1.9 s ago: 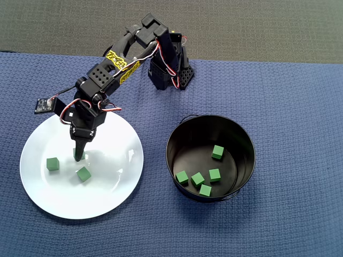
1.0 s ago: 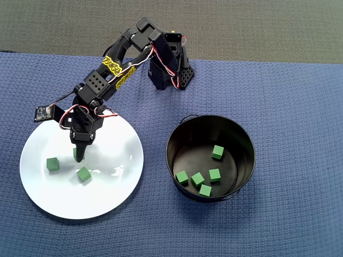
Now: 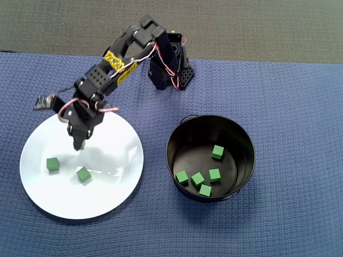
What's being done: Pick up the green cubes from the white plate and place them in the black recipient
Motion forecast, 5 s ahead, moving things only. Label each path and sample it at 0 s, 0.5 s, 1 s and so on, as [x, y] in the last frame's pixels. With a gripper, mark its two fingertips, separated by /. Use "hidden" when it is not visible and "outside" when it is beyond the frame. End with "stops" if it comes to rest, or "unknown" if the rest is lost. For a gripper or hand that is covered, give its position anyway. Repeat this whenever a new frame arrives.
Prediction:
green cube: [79, 144] [126, 123] [176, 130] [199, 148] [202, 159] [204, 165] stops
gripper: [79, 144]/[78, 146] [117, 116]/[117, 118] [182, 131]/[183, 133] [198, 140]/[204, 153] [106, 140]/[101, 150] [59, 150]/[66, 162] [56, 157]/[65, 167] [71, 170]/[79, 178] [76, 174]/[84, 181] stops

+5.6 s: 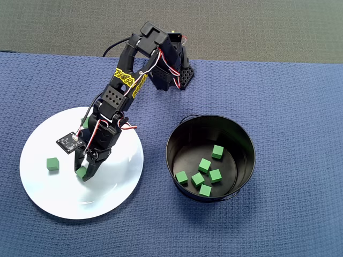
green cube: [81, 172] [101, 157] [121, 142] [191, 129] [198, 142] [189, 151] stops
green cube: [218, 152] [218, 152] [218, 152] [218, 152] [223, 154] [226, 155] stops
gripper: [77, 176]/[79, 177] [79, 172]/[80, 173] [86, 142]/[87, 143] [187, 134]/[189, 135] [205, 137]/[219, 140] [102, 149]/[108, 159] [47, 147]/[53, 157] [45, 152]/[53, 162] [46, 156]/[54, 166] [48, 158]/[55, 167] [43, 160]/[49, 168]

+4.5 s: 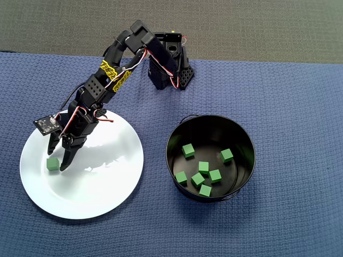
green cube: [53, 164] [52, 163] [51, 160] [50, 158] [55, 151] [65, 141] [131, 129] [200, 136] [216, 148] [215, 156] [215, 156]
green cube: [215, 176] [215, 176] [215, 176] [215, 176] [215, 176] [215, 176] [215, 176] [215, 176] [216, 179] [219, 185] [219, 185]
gripper: [48, 158]/[55, 167] [43, 160]/[49, 168] [45, 161]/[48, 165] [45, 160]/[47, 163] [44, 160]/[45, 162] [59, 142]/[60, 143] [123, 129]/[123, 130] [206, 137]/[206, 138] [214, 138]/[221, 149] [127, 133]/[131, 143] [80, 130]/[88, 141]

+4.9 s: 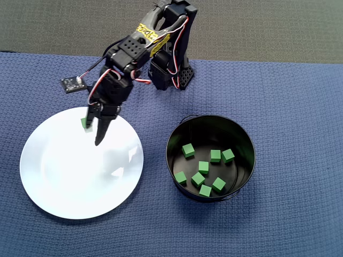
gripper: [86, 131]/[92, 142] [72, 126]/[82, 136] [79, 126]/[88, 135] [77, 124]/[85, 132] [79, 123]/[83, 131] [74, 118]/[76, 126] [80, 118]/[81, 125] [86, 121]/[87, 128] [82, 124]/[83, 131] [82, 125]/[82, 128] [82, 125]/[82, 127]

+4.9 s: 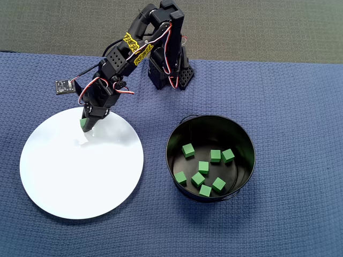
green cube: [204, 168] [204, 168] [204, 168] [204, 168] [210, 171] [214, 173] stops
green cube: [85, 123] [84, 118] [130, 123] [180, 144] [192, 159] [187, 164] stops
gripper: [82, 125]/[82, 127] [81, 119]/[81, 120] [128, 123]/[128, 124] [197, 140]/[197, 142] [199, 144]/[205, 161] [172, 126]/[175, 140] [155, 111]/[155, 117] [157, 108]/[157, 110] stops

